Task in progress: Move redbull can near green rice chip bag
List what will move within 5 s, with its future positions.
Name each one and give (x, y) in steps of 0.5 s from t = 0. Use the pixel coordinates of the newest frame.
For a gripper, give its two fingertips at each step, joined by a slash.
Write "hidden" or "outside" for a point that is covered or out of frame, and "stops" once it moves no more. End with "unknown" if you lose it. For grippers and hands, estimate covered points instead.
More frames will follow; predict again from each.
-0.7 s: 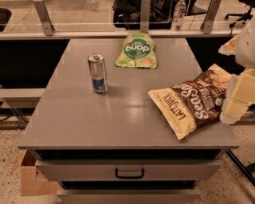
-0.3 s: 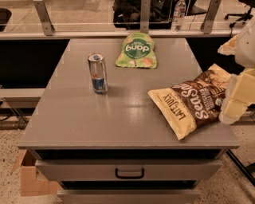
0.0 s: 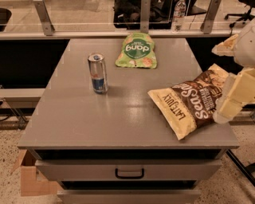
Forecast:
redbull can: (98, 73) (98, 73) (98, 73) (98, 73) (98, 73) (98, 73) (98, 73) (98, 73) (98, 73) (98, 73) (108, 72)
robot gripper: (217, 119)/(213, 50) (180, 115)/(181, 52) (152, 109)/(162, 51) (132, 105)/(152, 52) (119, 109)/(145, 60) (106, 109)/(138, 65) (95, 105)/(131, 67) (85, 103)/(123, 68) (83, 93)/(111, 66) (84, 81)/(101, 65) (96, 76)/(111, 64)

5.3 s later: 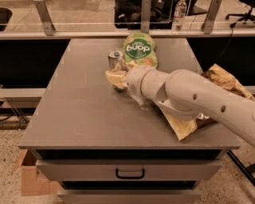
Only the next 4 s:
redbull can: (118, 70) (133, 68) (138, 62) (140, 59) (141, 57) (140, 58) stops
robot gripper: (107, 73)/(122, 63) (121, 70)/(139, 62) (127, 64)/(145, 58) (129, 61)/(147, 55) (131, 58)/(149, 52) (129, 60)/(147, 54) (124, 65)/(153, 53) (118, 71)/(163, 52) (116, 82)/(171, 59)

